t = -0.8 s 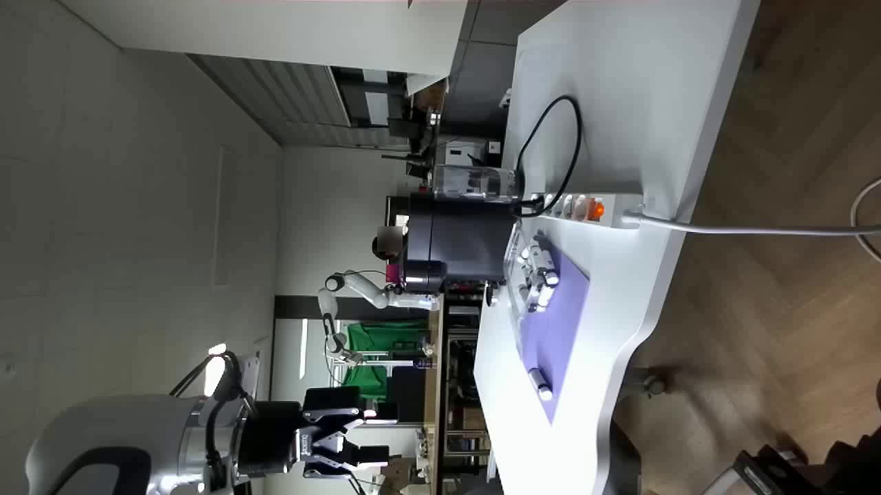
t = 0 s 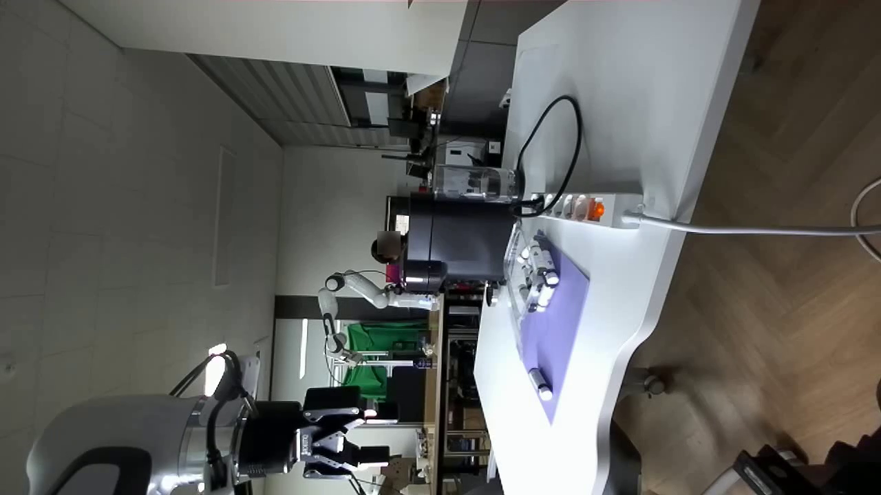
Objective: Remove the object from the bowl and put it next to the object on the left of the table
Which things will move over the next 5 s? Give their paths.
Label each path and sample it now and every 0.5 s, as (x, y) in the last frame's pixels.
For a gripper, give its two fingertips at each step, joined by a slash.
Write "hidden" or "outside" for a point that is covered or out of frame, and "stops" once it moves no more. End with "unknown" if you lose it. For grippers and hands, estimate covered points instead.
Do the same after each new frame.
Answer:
gripper: (397, 411)/(389, 451) (400, 346)/(401, 403) (420, 279)/(420, 329) (434, 247)/(429, 290) (433, 246)/(428, 289) (441, 254)/(435, 297) (461, 256)/(456, 298) (483, 250)/(478, 289) (505, 250)/(500, 287) (517, 258)/(512, 295) (520, 263)/(516, 301)

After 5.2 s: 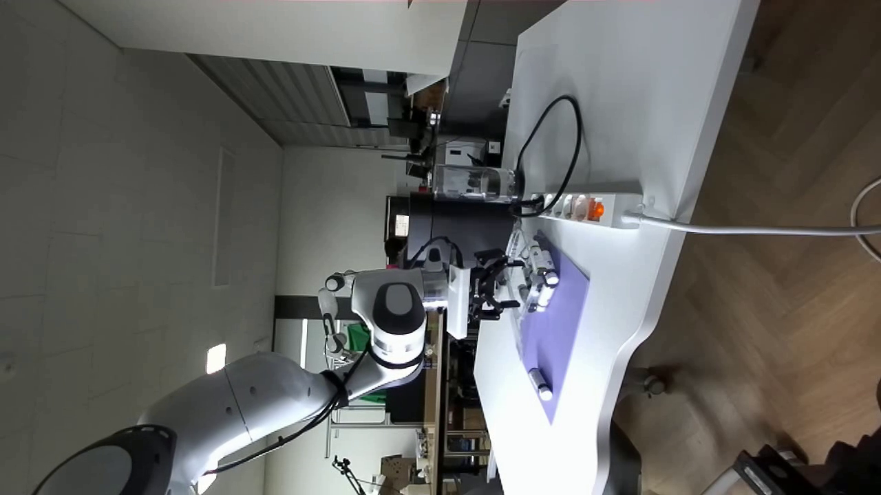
white marker with black cap: (533, 276) (532, 277) (532, 278) (524, 279) (500, 288) (485, 309) (496, 330) (507, 351) (518, 363) (529, 367) (538, 364)
gripper: (522, 263)/(519, 301) (528, 263)/(525, 300) (528, 265)/(526, 290) (530, 274)/(529, 285) (494, 272)/(493, 282) (488, 312)/(486, 323) (506, 345)/(504, 357) (515, 352)/(511, 364) (518, 354)/(515, 367) (531, 358)/(528, 370) (539, 355)/(536, 367)

